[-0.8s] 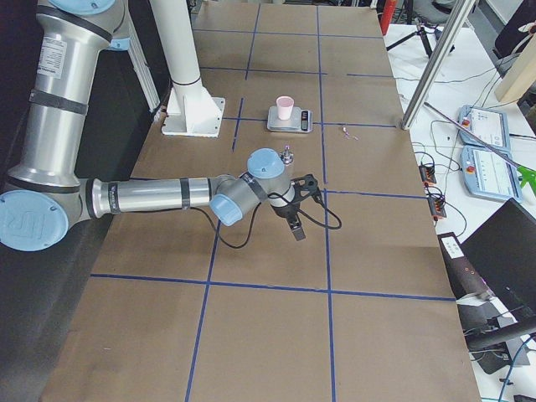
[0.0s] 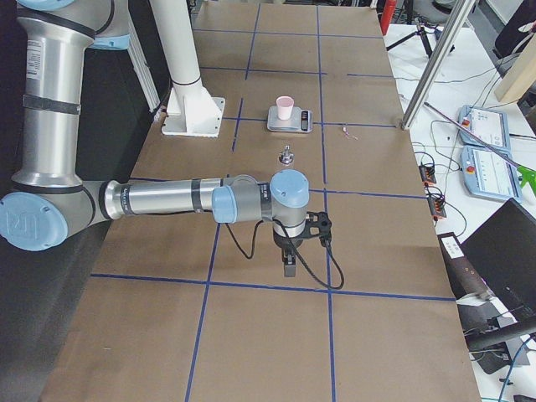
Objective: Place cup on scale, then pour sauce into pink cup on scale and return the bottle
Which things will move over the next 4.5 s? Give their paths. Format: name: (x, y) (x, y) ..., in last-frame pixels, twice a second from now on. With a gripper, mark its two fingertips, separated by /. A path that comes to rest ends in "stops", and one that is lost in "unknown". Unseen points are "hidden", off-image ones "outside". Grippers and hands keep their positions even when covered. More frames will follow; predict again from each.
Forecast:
robot's right gripper: (287, 245)/(289, 273) (278, 251)/(279, 279) (277, 247)/(277, 275) stops

